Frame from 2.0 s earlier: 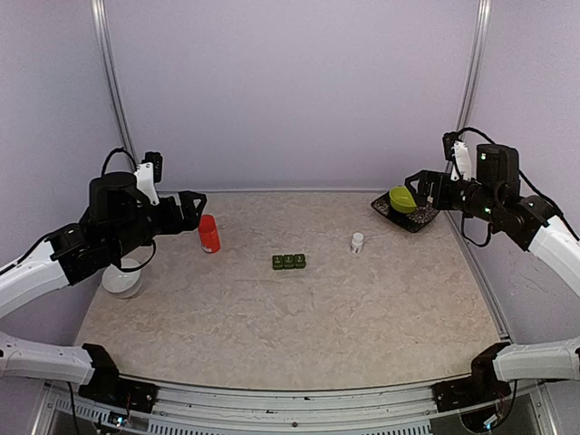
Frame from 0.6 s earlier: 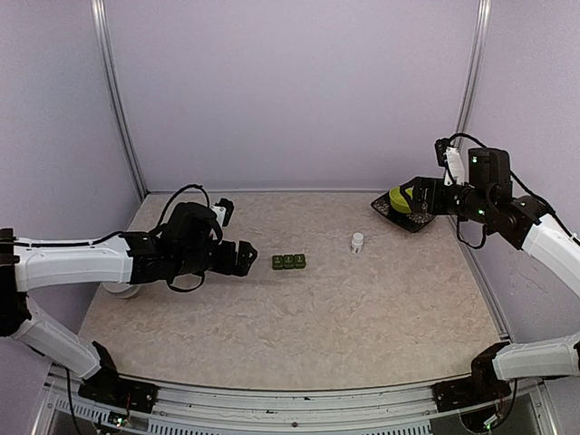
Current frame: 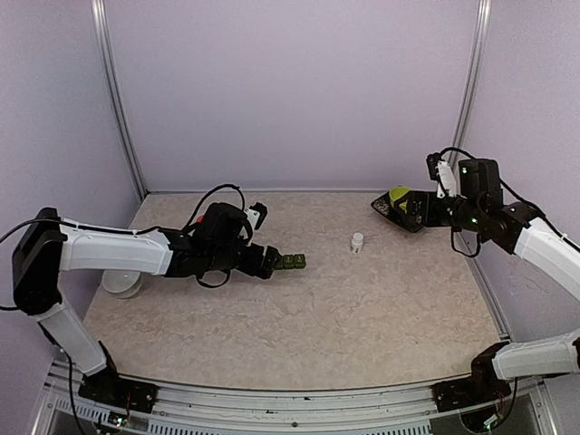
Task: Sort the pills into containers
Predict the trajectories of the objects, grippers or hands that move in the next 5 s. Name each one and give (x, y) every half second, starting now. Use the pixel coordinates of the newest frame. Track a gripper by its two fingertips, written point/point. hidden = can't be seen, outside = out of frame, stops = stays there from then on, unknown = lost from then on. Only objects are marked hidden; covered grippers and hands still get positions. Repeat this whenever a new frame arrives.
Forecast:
green pill organizer: (288, 262) (288, 262) (288, 262) (288, 262) (290, 263) (291, 264) (294, 270) (309, 271) (322, 287) stops
robot's left gripper: (248, 246)/(280, 259) (266, 239)/(296, 252) (268, 245)/(295, 254) (274, 252)/(299, 261) (277, 262)/(296, 271) (280, 266)/(293, 274) (282, 270)/(292, 277) (298, 274)/(308, 284) (310, 288)/(320, 301) stops
robot's right gripper: (395, 204)/(426, 205) (395, 208)/(425, 209) (396, 207)/(426, 208) (396, 207)/(426, 208) (395, 212)/(426, 213) (395, 214)/(425, 215) (393, 215)/(422, 216) (374, 223)/(395, 225) (343, 246)/(358, 250) (326, 269)/(338, 272) (325, 286)/(331, 288)

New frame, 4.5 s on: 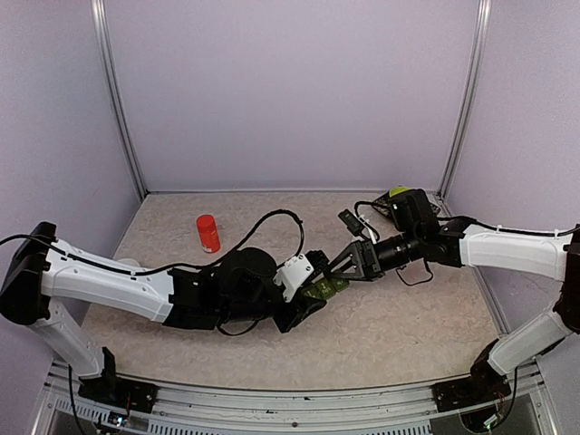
green pill organizer: (325, 287) (324, 287) (323, 286) (322, 277) (320, 269) stops
robot's left gripper: (313, 288)/(323, 303) (313, 287)/(323, 302) (313, 287)/(323, 303) (292, 278)/(317, 316) (280, 259)/(308, 297) (293, 258)/(315, 292) (300, 259)/(318, 288) (302, 261)/(319, 288) (302, 261)/(317, 285) (305, 263)/(316, 282) (301, 258)/(318, 286)
robot's right gripper: (325, 274)/(336, 276) (325, 286)/(330, 288) (325, 287)/(327, 289) (323, 284)/(324, 286) (324, 265)/(323, 269) stops

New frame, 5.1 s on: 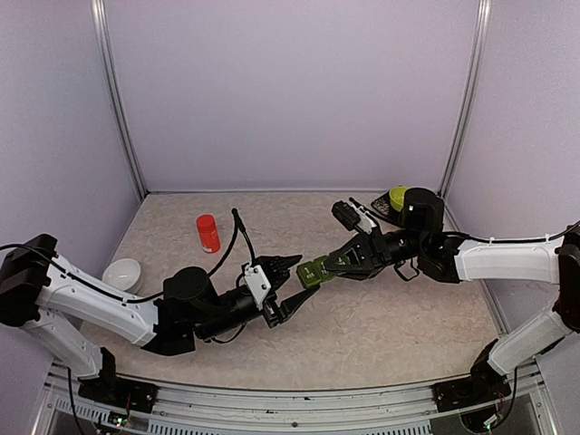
green pill organizer: (320, 269) (319, 271) (318, 272) (317, 275) (316, 277) (315, 276) (308, 270) (294, 266) (296, 250) (295, 241) (294, 241)
robot's left gripper: (301, 258)/(318, 286) (299, 255)/(318, 287) (292, 251)/(314, 281) (278, 231)/(304, 258) (275, 223)/(303, 245) (276, 224)/(303, 246) (244, 210)/(283, 231) (213, 230)/(254, 247) (209, 237)/(250, 251) (205, 243)/(246, 255) (202, 247)/(243, 259)
robot's right gripper: (325, 267)/(323, 271) (324, 271)/(322, 275) (322, 270)/(321, 274) (322, 275)/(321, 279) (322, 276)/(321, 280) (322, 277)/(322, 281) (314, 267)/(316, 271) (300, 259)/(304, 263) (299, 248)/(304, 253) (297, 239)/(303, 245) (293, 242)/(302, 250)

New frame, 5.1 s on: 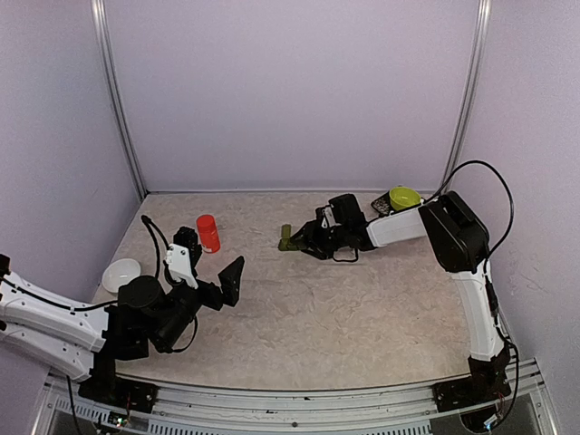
green pill organizer: (294, 241) (295, 241) (295, 241) (295, 241) (295, 241) (295, 241) (293, 246) (296, 256) stops
robot's left gripper: (202, 247)/(242, 259) (200, 250)/(240, 261) (199, 251)/(238, 262) (197, 252)/(237, 261) (196, 253)/(237, 262) (198, 256)/(238, 265) (196, 260)/(236, 268) (187, 255)/(226, 259) (179, 230)/(219, 228) (179, 197)/(217, 194) (196, 208)/(229, 209)
robot's right gripper: (292, 240)/(302, 249) (292, 236)/(306, 247) (299, 231)/(316, 240) (295, 231)/(320, 238) (289, 238)/(313, 242) (289, 240)/(312, 242) (288, 244)/(307, 245) (292, 259)/(313, 259) (290, 259)/(320, 258) (304, 256)/(329, 247) (307, 264)/(323, 250)

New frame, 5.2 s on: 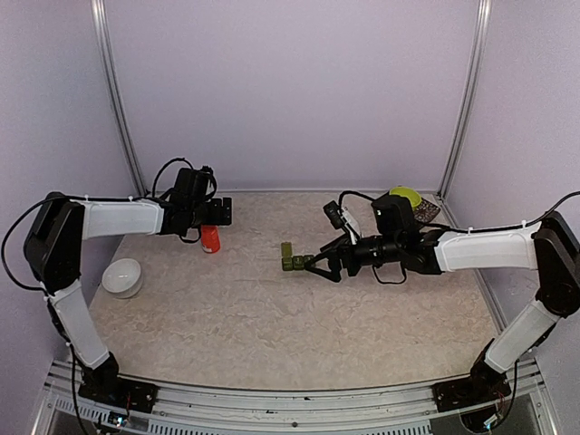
red pill bottle: (208, 234) (208, 234) (209, 235) (211, 237) (232, 240) (273, 253) (293, 256) (302, 249) (310, 244) stops
robot's left gripper: (197, 209)/(229, 209) (196, 215)/(226, 215) (195, 220)/(221, 220) (201, 220)/(217, 220) (226, 222)/(243, 224) (264, 232)/(279, 240) (282, 230)/(295, 242) (288, 221)/(302, 233) (294, 219)/(307, 230) (297, 219)/(310, 230) (293, 217)/(308, 220)
robot's right gripper: (307, 265)/(323, 251) (308, 268)/(324, 254) (307, 267)/(323, 254) (307, 269)/(322, 255) (305, 278)/(313, 260) (312, 279)/(306, 253) (320, 274)/(304, 255) (318, 274)/(300, 247) (311, 265)/(298, 244) (309, 263)/(299, 247) (305, 253)/(303, 235)

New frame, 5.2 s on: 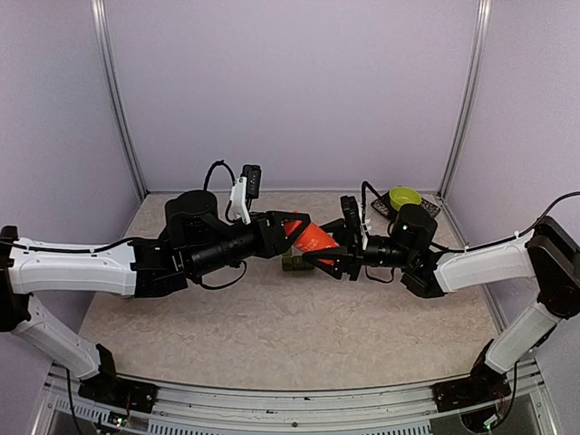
red pill bottle: (314, 241) (317, 234) (316, 250) (324, 256) (323, 259) (319, 253) (315, 240) (314, 218) (310, 225) (307, 237) (309, 247)
robot's left gripper: (292, 220)/(308, 220) (281, 224)/(310, 226) (259, 216)/(277, 253) (288, 213)/(294, 262) (298, 229)/(299, 269) (299, 233)/(300, 264) (293, 218)/(298, 242) (290, 199)/(304, 203) (278, 207)/(303, 208) (254, 195)/(271, 219) (275, 204)/(276, 249)
robot's right gripper: (304, 253)/(306, 234) (308, 248)/(313, 230) (316, 267)/(309, 252) (327, 273)/(314, 262) (327, 277)/(311, 266) (324, 277)/(309, 267) (314, 261)/(304, 248) (305, 234)/(311, 216) (300, 236)/(309, 220) (302, 254)/(301, 238) (310, 263)/(300, 254)

